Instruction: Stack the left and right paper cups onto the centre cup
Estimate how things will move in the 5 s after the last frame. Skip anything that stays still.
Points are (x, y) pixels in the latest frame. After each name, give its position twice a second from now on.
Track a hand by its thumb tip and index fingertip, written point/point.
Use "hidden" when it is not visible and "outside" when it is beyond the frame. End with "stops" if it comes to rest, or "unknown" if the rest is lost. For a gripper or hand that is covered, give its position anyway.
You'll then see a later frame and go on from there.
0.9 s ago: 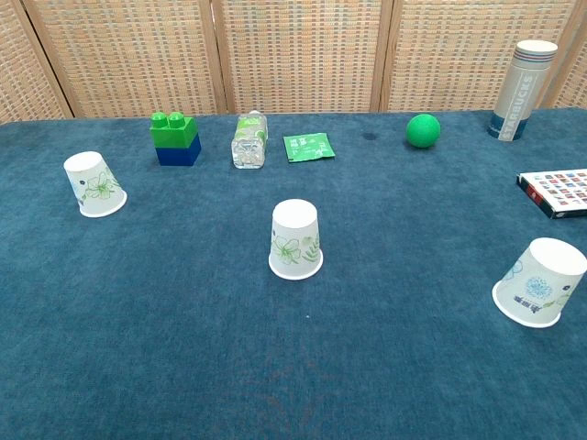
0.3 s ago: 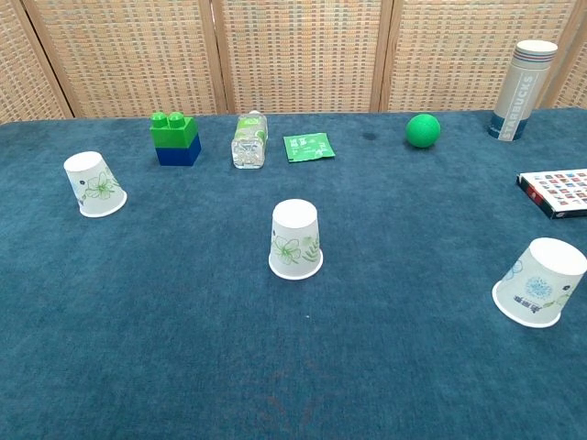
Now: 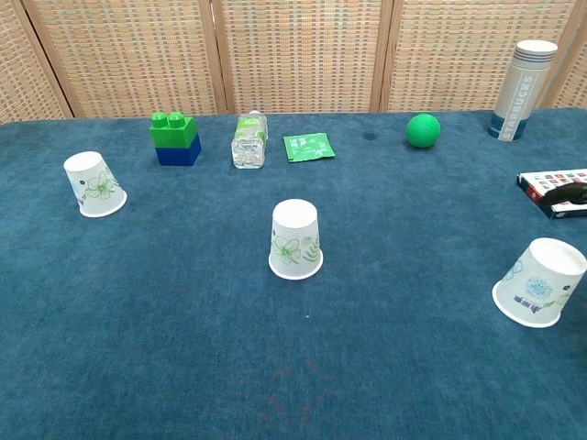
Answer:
white paper cup with blue flower print: (539, 282) (541, 284) (535, 267) (437, 206) (341, 186) (302, 179) (285, 197) (279, 217) (279, 217) (280, 218) (291, 231)
right robot hand: (585, 280)/(539, 203) (578, 304)/(529, 246) (558, 279)/(526, 231) (456, 213)/(429, 163) (354, 191)/(331, 142) (311, 183)/(290, 137) (308, 195)/(271, 122) (320, 208)/(270, 126) (336, 229)/(258, 147) (355, 265)/(270, 194) (383, 229)/(303, 144)

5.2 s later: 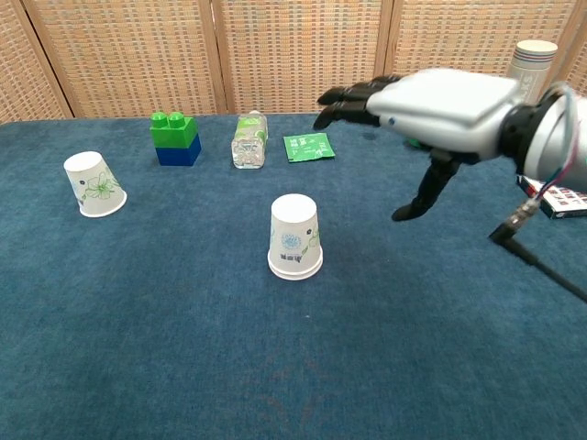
white paper cup with green flower print: (95, 184) (95, 184) (95, 184) (97, 183) (107, 171) (143, 137) (237, 139) (273, 164) (288, 193) (295, 221) (294, 225)
left robot hand: outside outside (15, 170)/(48, 82) (63, 184)/(86, 120) (101, 178)/(112, 141) (135, 146)/(149, 104) (222, 149)/(251, 102) (258, 174)/(290, 127) (264, 198)/(307, 135) (221, 181)/(273, 82) (167, 127)/(205, 11)

